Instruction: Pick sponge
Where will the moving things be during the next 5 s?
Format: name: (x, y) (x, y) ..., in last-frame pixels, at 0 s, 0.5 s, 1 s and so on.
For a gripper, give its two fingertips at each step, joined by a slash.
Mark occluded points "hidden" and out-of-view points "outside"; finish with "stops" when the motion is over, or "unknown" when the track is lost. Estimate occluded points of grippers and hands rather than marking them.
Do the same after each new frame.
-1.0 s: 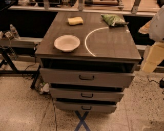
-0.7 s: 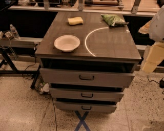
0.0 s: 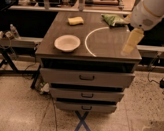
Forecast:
yellow sponge: (76, 21) (76, 21) (76, 21) (76, 21) (76, 21) (76, 21) (76, 21) (74, 21) (70, 21) (71, 20) (77, 14)
robot gripper: (124, 54)/(124, 20) (102, 39)/(109, 11) (90, 33)/(100, 10) (82, 30)/(94, 11) (73, 27)/(85, 12) (67, 25)/(79, 14) (68, 26)/(78, 16) (70, 24)/(77, 17) (74, 20)/(75, 17) (75, 17)/(74, 14) (82, 9)/(80, 7)

